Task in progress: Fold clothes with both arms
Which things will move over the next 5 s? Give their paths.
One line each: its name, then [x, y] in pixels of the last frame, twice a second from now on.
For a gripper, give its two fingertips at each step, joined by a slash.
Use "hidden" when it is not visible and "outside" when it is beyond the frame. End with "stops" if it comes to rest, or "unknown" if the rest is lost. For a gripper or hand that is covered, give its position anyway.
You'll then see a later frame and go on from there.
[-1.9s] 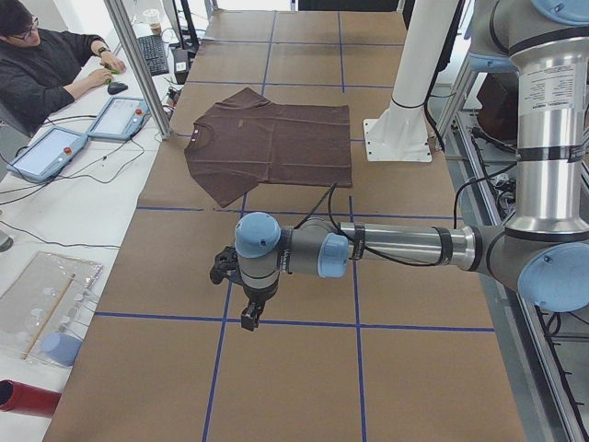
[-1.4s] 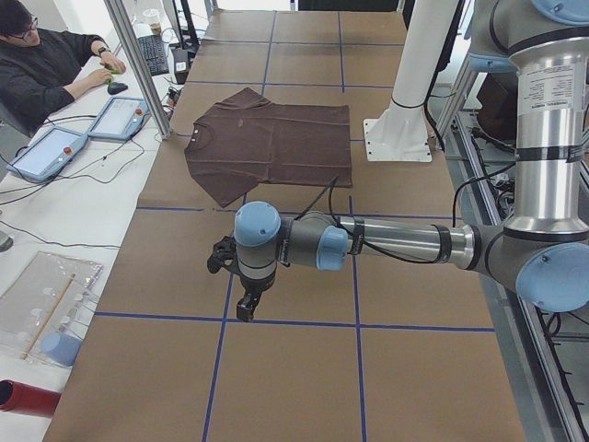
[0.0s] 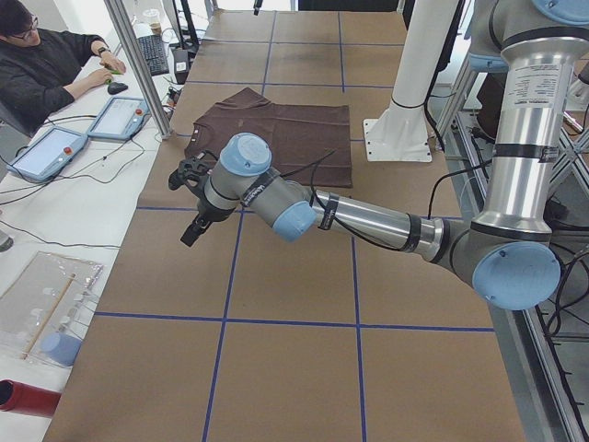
robot's right gripper: [256, 16]/[255, 10] [241, 54]/[242, 49] [243, 77]/[245, 71] [244, 88]/[245, 82] [246, 92]/[246, 86] [246, 93]/[247, 87] [246, 93]/[247, 88] [245, 91]/[245, 91] [237, 96]/[238, 96] [237, 107]/[237, 107] [237, 114]/[238, 111]

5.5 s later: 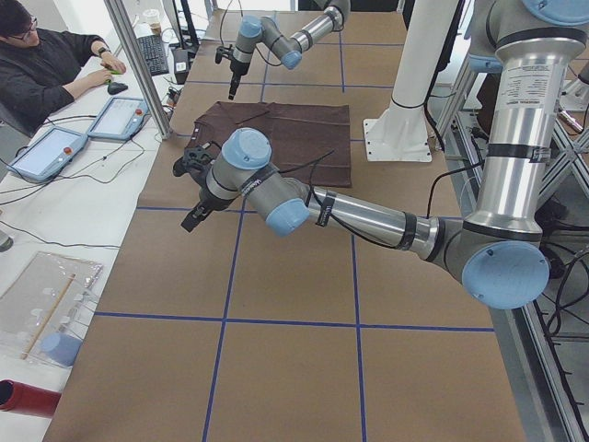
robot's left gripper: [189, 227]/[212, 205] [198, 211]/[213, 189] [203, 196]/[208, 182] [213, 197]/[215, 185] [218, 203]/[220, 192] [220, 206]/[222, 196] [221, 205]/[222, 197] [223, 203]/[224, 198] [223, 195]/[223, 194] [221, 177]/[221, 176] [227, 163]/[227, 163]
robot's right gripper: [231, 100]/[234, 89] [240, 61]/[240, 51] [248, 43]/[246, 36] stops

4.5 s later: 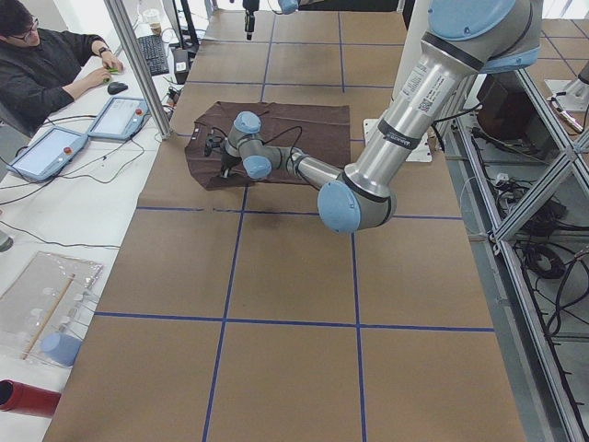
robot's left gripper: [221, 177]/[221, 176] [227, 163]/[227, 163] [235, 159]/[235, 158] [236, 162]/[239, 149] [250, 159]/[254, 141] [287, 168]/[289, 149] [327, 179]/[326, 160] [343, 185]/[341, 174] [345, 189]/[343, 179] [345, 188]/[344, 180] [346, 183]/[346, 182]
robot's right gripper: [249, 41]/[247, 33] [249, 41]/[247, 33] [249, 40]/[247, 33] [251, 45]/[250, 38] [275, 74]/[277, 66] [320, 91]/[323, 85] [336, 95]/[338, 89] stops

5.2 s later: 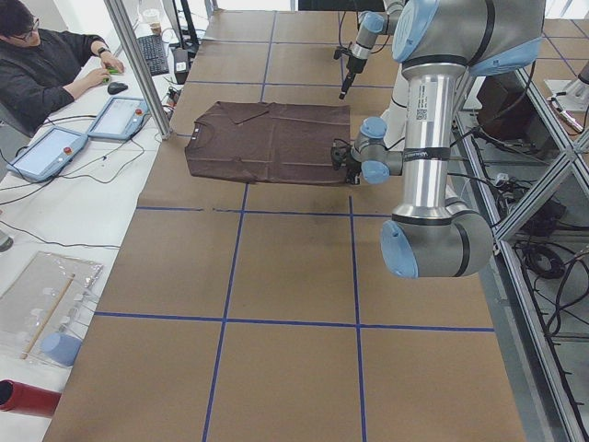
dark brown T-shirt: [269, 144] [269, 144] [269, 144] [269, 144] [269, 144] [275, 142] [285, 140] [295, 138] [288, 139] [278, 140] [270, 142]
robot's left gripper: [346, 182]/[346, 182] [346, 178]/[346, 178] [346, 177]/[346, 177] [346, 177]/[346, 176] [346, 176]/[346, 176] [346, 176]/[346, 176] [356, 155]/[356, 155] [372, 124]/[372, 124] [321, 125]/[321, 125] [271, 142]/[271, 142] [245, 161]/[245, 161]
robot's right gripper: [340, 99]/[344, 93] [344, 106]/[347, 101] [344, 109]/[347, 103] [344, 109]/[347, 104] [344, 110]/[346, 105] [345, 108]/[345, 108] [348, 92]/[348, 91] [357, 67]/[357, 67] [326, 67]/[326, 66] [286, 71]/[286, 71] [261, 90]/[262, 89]

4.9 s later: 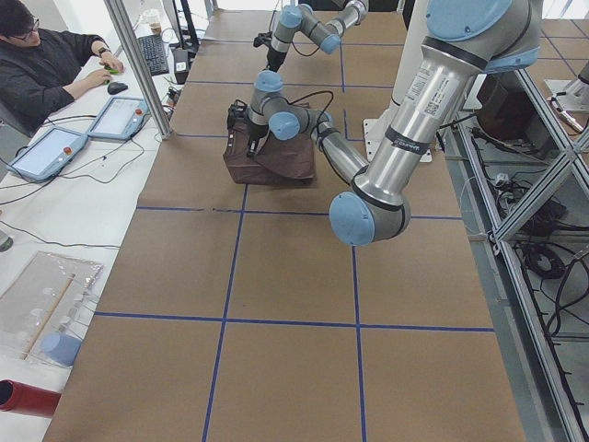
dark brown T-shirt: [271, 141] [268, 145] [266, 148] [266, 148] [266, 148] [266, 148] [266, 148] [266, 148] [259, 154] [252, 160] [245, 162]
robot's left gripper: [248, 158]/[248, 157] [234, 177]/[234, 177] [232, 182]/[233, 179] [234, 178]/[239, 164] [266, 181]/[270, 162] [291, 188]/[291, 178] [301, 186]/[300, 178] [302, 182]/[302, 182] [288, 191]/[288, 191] [232, 203]/[232, 203] [195, 199]/[195, 199]
robot's right gripper: [265, 86]/[265, 86] [254, 98]/[254, 98] [253, 101]/[254, 100] [250, 97]/[255, 90] [252, 91]/[258, 83] stops

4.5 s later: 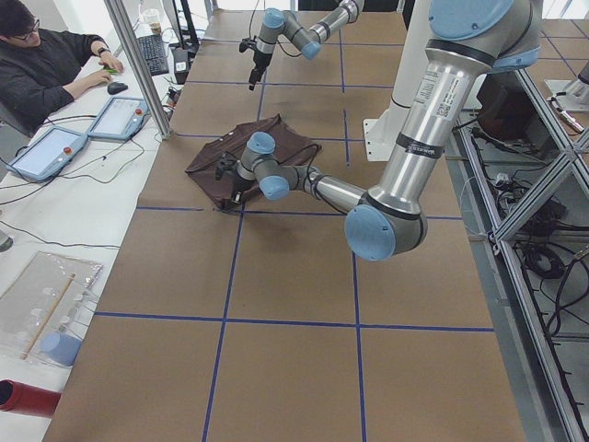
dark brown T-shirt: [252, 160] [245, 162] [239, 163] [237, 163] [237, 163] [237, 163] [237, 163] [240, 161] [257, 152] [273, 143] [281, 140]
robot's left gripper: [232, 203]/[232, 203] [195, 199]/[195, 199] [190, 197]/[195, 187] [194, 195]/[203, 177] [196, 196]/[205, 178] stops
robot's right gripper: [251, 90]/[258, 82] [251, 90]/[258, 83] [254, 99]/[260, 91] [255, 118]/[259, 111] [255, 126]/[259, 120] [256, 129]/[259, 123] [257, 130]/[260, 125] [258, 128]/[258, 128] [262, 126]/[262, 126] [298, 115]/[298, 115] [315, 108]/[315, 107]

